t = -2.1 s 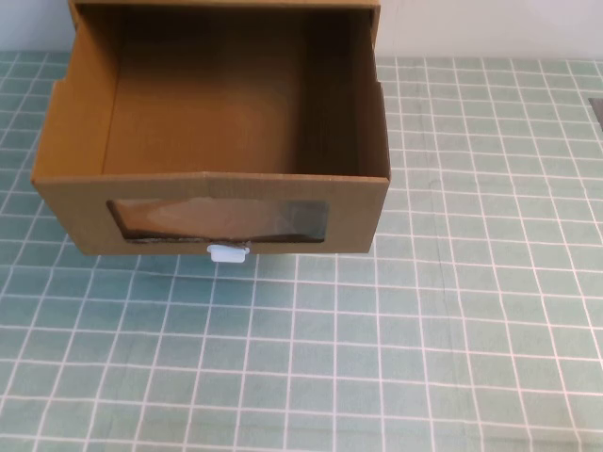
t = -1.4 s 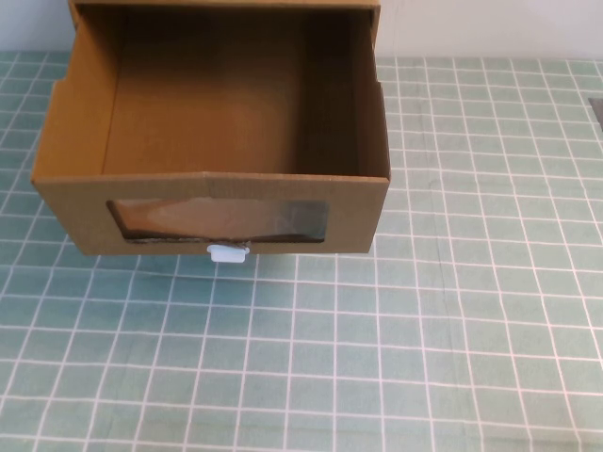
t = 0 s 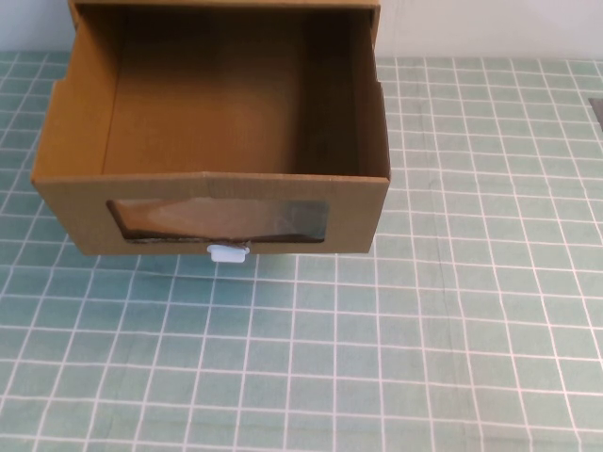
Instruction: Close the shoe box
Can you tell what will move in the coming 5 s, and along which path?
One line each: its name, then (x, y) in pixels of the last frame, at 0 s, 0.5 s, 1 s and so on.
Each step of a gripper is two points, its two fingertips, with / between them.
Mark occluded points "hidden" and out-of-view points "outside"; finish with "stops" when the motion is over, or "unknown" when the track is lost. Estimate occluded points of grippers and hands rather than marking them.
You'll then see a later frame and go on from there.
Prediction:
brown cardboard shoe box drawer: (217, 130) (217, 130) (217, 130) (217, 130) (217, 130) (217, 130) (217, 130) (218, 115) (220, 100) (223, 86) (229, 73)
right gripper: outside outside outside outside outside outside (316, 160)/(322, 147) (280, 149)/(286, 138) (245, 138)/(250, 129) (226, 119)/(231, 111) (232, 89)/(236, 81)

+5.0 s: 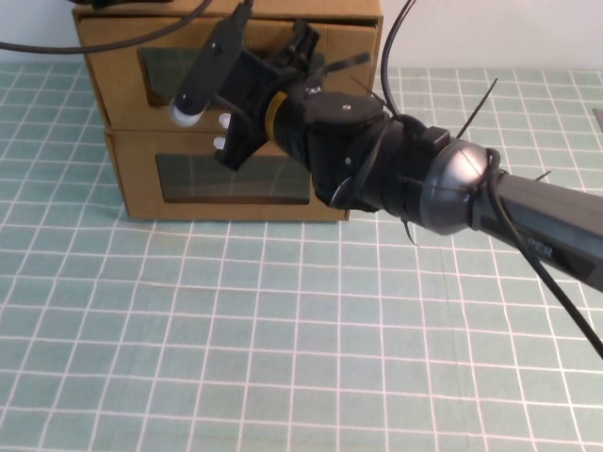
brown cardboard shoe box drawer: (229, 73) (230, 70) (228, 60) stops
right gripper: (232, 89)/(236, 81) (232, 82)/(236, 74) (206, 112)/(211, 103) outside outside outside outside outside outside outside outside

